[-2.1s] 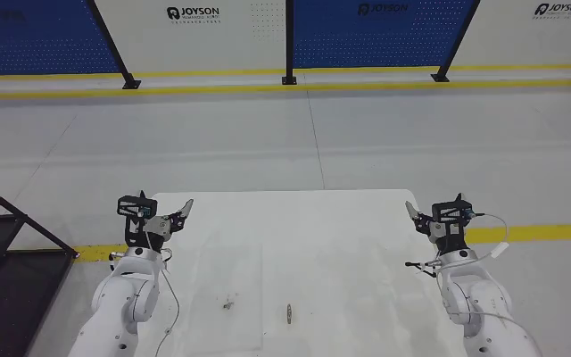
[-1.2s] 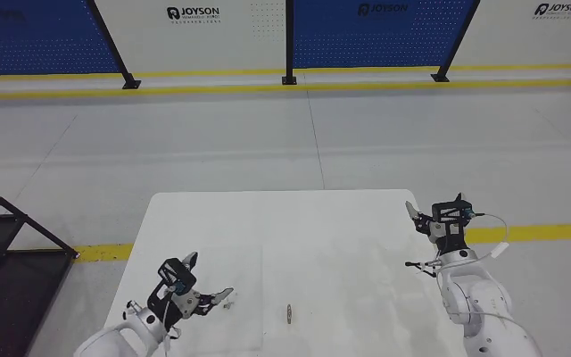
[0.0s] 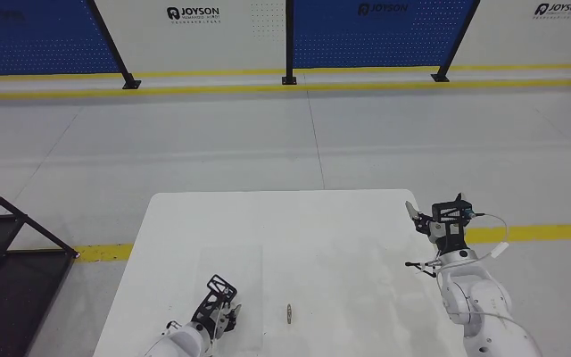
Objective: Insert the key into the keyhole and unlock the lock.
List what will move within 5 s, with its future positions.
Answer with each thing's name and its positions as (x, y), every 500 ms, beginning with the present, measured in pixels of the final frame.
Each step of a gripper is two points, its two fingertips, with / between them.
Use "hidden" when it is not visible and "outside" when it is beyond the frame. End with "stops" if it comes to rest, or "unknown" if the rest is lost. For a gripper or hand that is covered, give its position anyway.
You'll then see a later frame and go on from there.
small silver key: hidden hidden hidden hidden hidden (227, 286) (224, 295) (222, 301) stops
robot's left gripper: (226, 296)/(243, 309) (228, 300)/(236, 305) (226, 298)/(234, 303) (227, 300)/(230, 302) (229, 299)/(230, 299) (233, 291)/(234, 291) (221, 293)/(222, 294) (221, 300)/(221, 300) stops
robot's right gripper: (404, 204)/(462, 197) (404, 204)/(462, 197) (404, 204)/(462, 197) (404, 204)/(462, 197) (404, 204)/(462, 197) (404, 204)/(462, 197) (404, 204)/(461, 197) (326, 288)/(363, 249) (285, 338)/(315, 290) (275, 338)/(307, 294) (276, 324)/(292, 302)

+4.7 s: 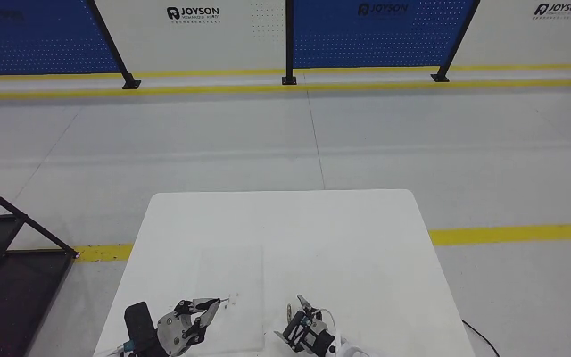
small silver key: (222, 301) (222, 301) (230, 294) (238, 291) (241, 288) (260, 282) (267, 280) (277, 278) (280, 274) stops
brass padlock: (289, 314) (288, 314) (299, 297) (303, 288) (301, 284) (306, 277) (303, 276) (303, 265) (302, 267) stops
robot's left gripper: (221, 300)/(221, 300) (221, 300)/(221, 300) (222, 298)/(222, 299) (235, 290)/(236, 290) (239, 287)/(239, 287) (251, 281)/(251, 281) (257, 278)/(258, 279) (267, 277)/(267, 278) (270, 273)/(270, 274) (272, 271)/(272, 272) (275, 270)/(275, 270)
robot's right gripper: (273, 336)/(302, 295) (280, 316)/(287, 306) (288, 293)/(288, 292) (302, 285)/(303, 284) (300, 280)/(300, 279) (307, 271)/(307, 270) (305, 269)/(305, 269) (305, 259)/(304, 258) (304, 260)/(304, 260) (302, 262)/(302, 262) (300, 264)/(300, 263)

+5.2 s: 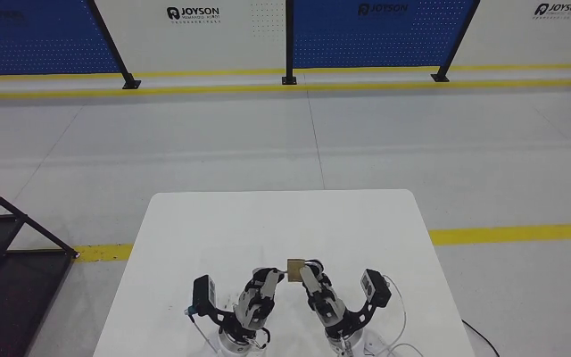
robot's left gripper: (276, 269)/(276, 270) (279, 271)/(279, 271) (269, 271)/(269, 272) (273, 271)/(273, 272) (274, 270)/(274, 270) (276, 270)/(276, 271) (279, 267)/(279, 273) (272, 261)/(274, 279) (277, 266)/(278, 277) (281, 272)/(281, 273) (285, 276)/(285, 277)

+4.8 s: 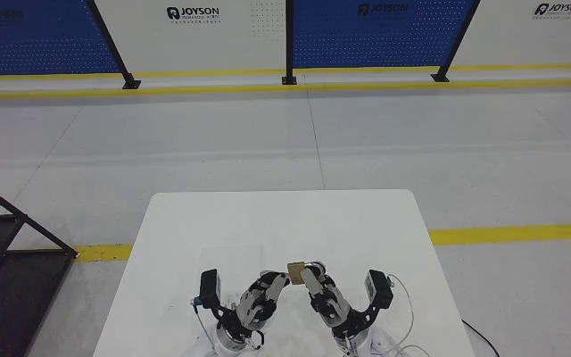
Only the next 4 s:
small silver key: (289, 276) (289, 277) (287, 278) (285, 278) (277, 284) (259, 300) (244, 313) hidden (265, 310)
brass padlock: (302, 273) (300, 273) (298, 272) (298, 271) (290, 276) (266, 290) (247, 301) (255, 299) (266, 295)
robot's left gripper: (284, 274)/(284, 274) (286, 278)/(287, 279) (286, 279)/(286, 280) (284, 278)/(285, 278) (269, 266)/(291, 287) (179, 255)/(221, 297) (141, 259)/(187, 289) stops
robot's right gripper: (302, 269)/(302, 268) (300, 269)/(300, 268) (298, 269)/(298, 268) (297, 268)/(297, 267) (301, 263)/(301, 262) (265, 265)/(265, 264) (241, 303)/(242, 302) (230, 315)/(261, 286) (249, 318)/(281, 278)

